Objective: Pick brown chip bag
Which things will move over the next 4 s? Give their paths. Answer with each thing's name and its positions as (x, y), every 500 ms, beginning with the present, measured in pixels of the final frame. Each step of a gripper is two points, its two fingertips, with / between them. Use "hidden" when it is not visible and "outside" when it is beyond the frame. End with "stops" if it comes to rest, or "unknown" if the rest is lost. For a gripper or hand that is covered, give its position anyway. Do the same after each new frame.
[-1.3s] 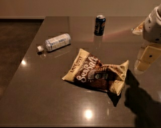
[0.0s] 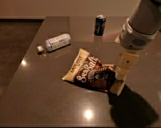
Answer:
brown chip bag: (97, 73) (97, 73) (97, 73) (97, 73) (97, 72) (98, 70) (99, 64) (99, 55) (98, 49)
robot gripper: (119, 79)/(117, 70) (110, 83)/(109, 74) (104, 87)/(103, 77) (103, 85)/(102, 77) (101, 83)/(100, 76) (101, 78)/(101, 73) (105, 69)/(104, 66) (106, 61)/(105, 58) (106, 54)/(105, 51)

